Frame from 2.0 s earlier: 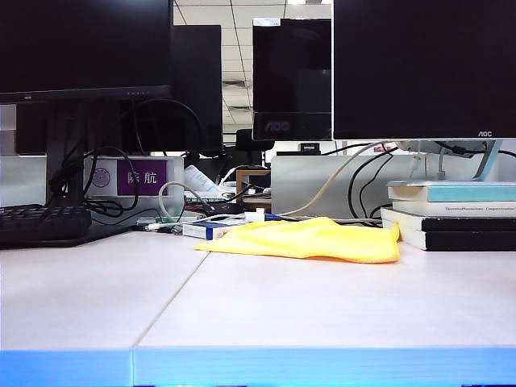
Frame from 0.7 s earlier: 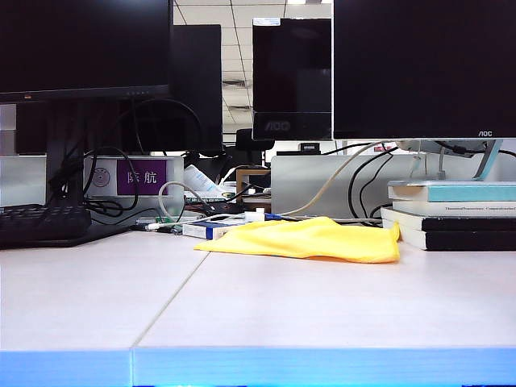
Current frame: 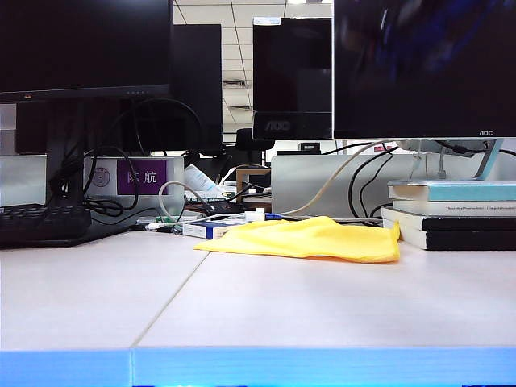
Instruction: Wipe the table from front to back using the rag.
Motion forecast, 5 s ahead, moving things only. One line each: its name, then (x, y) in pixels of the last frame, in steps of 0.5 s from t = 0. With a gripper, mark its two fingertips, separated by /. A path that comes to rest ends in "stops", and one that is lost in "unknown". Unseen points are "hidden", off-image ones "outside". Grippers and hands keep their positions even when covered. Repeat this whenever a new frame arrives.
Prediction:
yellow rag: (310, 240) (311, 240) (306, 224) (296, 203) (295, 226) (295, 230) (297, 227) (294, 227) (291, 227) (299, 227) (299, 226)
robot's right gripper: (355, 85)/(358, 85) (296, 193)/(330, 195) (293, 247)/(334, 246) (298, 159)/(300, 158) (291, 202)/(293, 201) (279, 215)/(312, 201) (268, 206)/(303, 190) (274, 246)/(303, 229) (276, 223)/(307, 218) (294, 233)/(299, 232) (299, 235)/(302, 234)

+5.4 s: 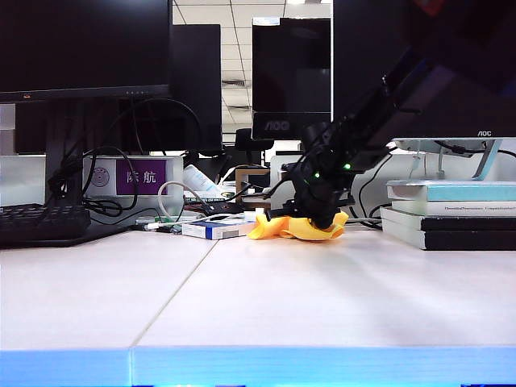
yellow rag: (299, 226) (297, 225) (307, 222) (311, 220) (312, 222) (327, 229) (352, 243) (377, 260) (380, 255) (368, 237) (347, 221)
robot's left gripper: outside outside outside outside outside outside outside outside (187, 31)/(188, 31) (218, 146)/(218, 146) (232, 143)/(232, 142)
robot's right gripper: (297, 238)/(300, 237) (295, 242)/(298, 242) (304, 247)/(307, 247) (306, 254)/(309, 253) (304, 260)/(308, 259) (321, 273)/(325, 272) (329, 297)/(333, 297) (362, 338)/(368, 337) (373, 343)/(380, 342) (354, 325)/(383, 326) (295, 229)/(346, 240)

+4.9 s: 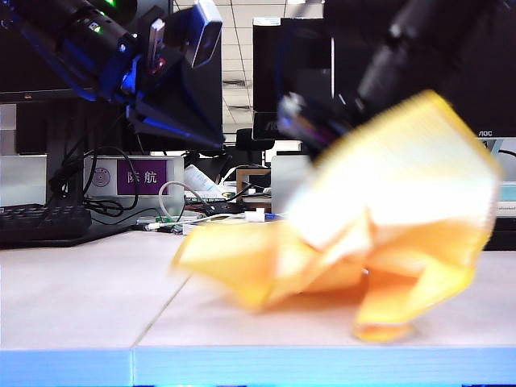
yellow rag: (359, 223) (326, 252) (316, 267) (313, 250) (298, 235) (318, 265) (327, 278) stops
robot's left gripper: (228, 147)/(228, 146) (243, 137)/(243, 137) (246, 141)/(247, 141) (263, 141)/(263, 140) (286, 130)/(292, 114) (317, 158)/(320, 153) (309, 169)/(312, 166) outside outside stops
robot's right gripper: (319, 251)/(345, 255) (281, 197)/(339, 212) (282, 165)/(334, 182) (291, 125)/(316, 136) (294, 120)/(298, 122) (301, 103)/(304, 105) (326, 80)/(352, 91) outside (434, 62)/(437, 63) (488, 120)/(499, 120) (511, 140)/outside

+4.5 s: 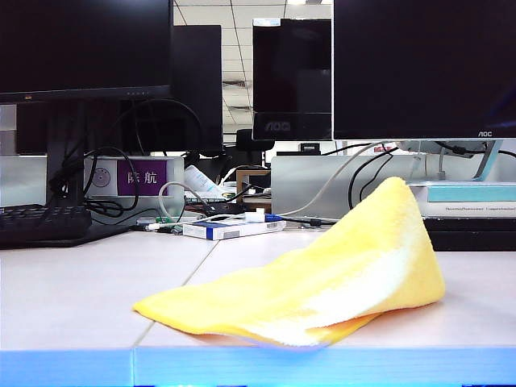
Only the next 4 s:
robot's right gripper: (491, 122)/(502, 122) (511, 140)/outside (511, 140)/outside (511, 140)/outside (511, 140)/outside (511, 140)/outside outside outside outside

